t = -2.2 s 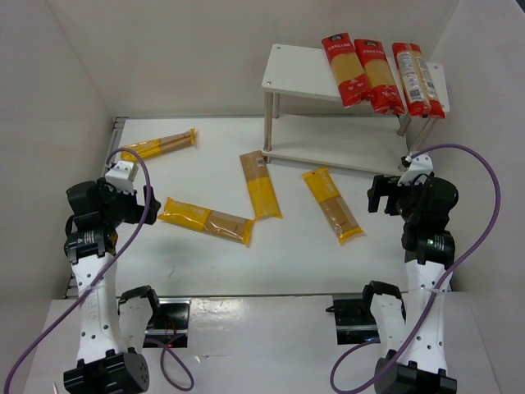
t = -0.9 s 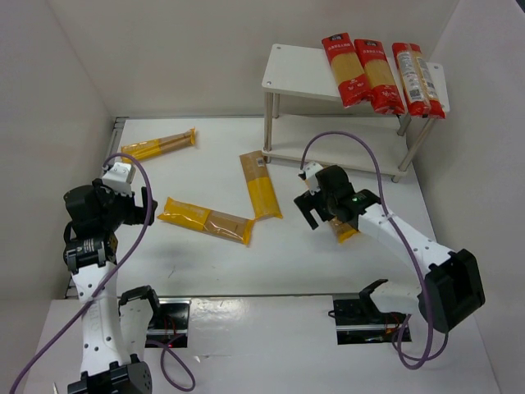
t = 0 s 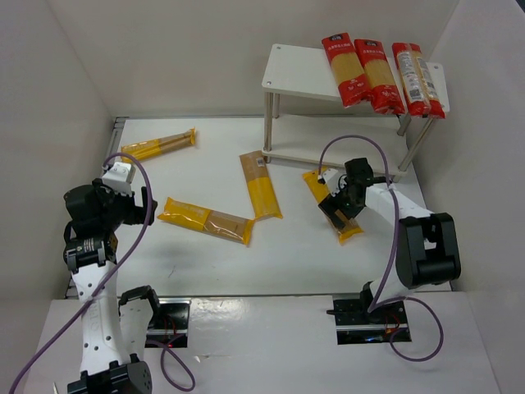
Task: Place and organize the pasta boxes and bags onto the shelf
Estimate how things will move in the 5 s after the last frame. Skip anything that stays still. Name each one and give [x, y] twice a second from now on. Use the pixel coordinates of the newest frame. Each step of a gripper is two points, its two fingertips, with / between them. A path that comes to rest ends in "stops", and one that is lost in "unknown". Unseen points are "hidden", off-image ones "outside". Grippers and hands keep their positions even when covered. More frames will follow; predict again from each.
yellow spaghetti bag: [333, 205] [333, 205] [333, 205] [325, 209] [305, 205] [279, 164] [269, 111] [280, 85] [304, 69] [316, 68] [322, 66]
robot's right gripper: [335, 224]/[352, 207] [330, 220]/[349, 206] [324, 214]/[343, 202] [330, 207]/[334, 204] [305, 220]/[312, 212] [280, 177]/[288, 168] [265, 113]/[275, 103] [277, 88]/[290, 80] [299, 73]/[311, 67] [312, 66]/[325, 61] [319, 64]/[332, 61]

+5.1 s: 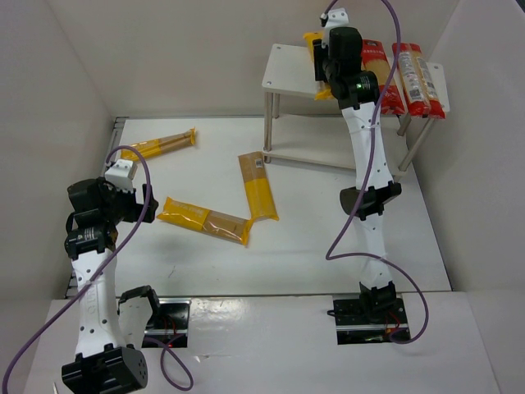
yellow spaghetti bag: [323, 66] [328, 65] [334, 65] [342, 64] [351, 64] stops
red spaghetti bag: [354, 70] [356, 70] [361, 70] [368, 70] [375, 70] [380, 71] stops
red spaghetti bag: [381, 76] [383, 76] [386, 77] [392, 78] [399, 79] [404, 80] stops
red spaghetti bag with white label: [418, 80] [418, 80] [419, 80] [422, 81] [428, 82] [432, 84] stops
robot's right gripper: [321, 64]/[335, 61] [328, 63]/[341, 62] [332, 63]/[346, 62] [338, 63]/[352, 63] [350, 62]/[364, 62] [354, 62]/[368, 62] [351, 59]/[384, 60] [344, 54]/[381, 54] [338, 144]/[371, 139] [356, 191]/[389, 186] [369, 193]/[403, 188]

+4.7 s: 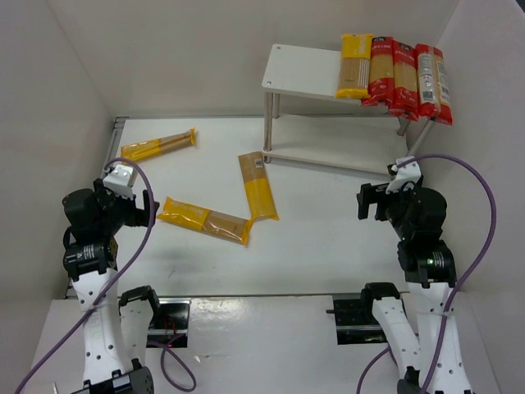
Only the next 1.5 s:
robot's right gripper: [358, 192]/[391, 186] [369, 193]/[404, 188] stops

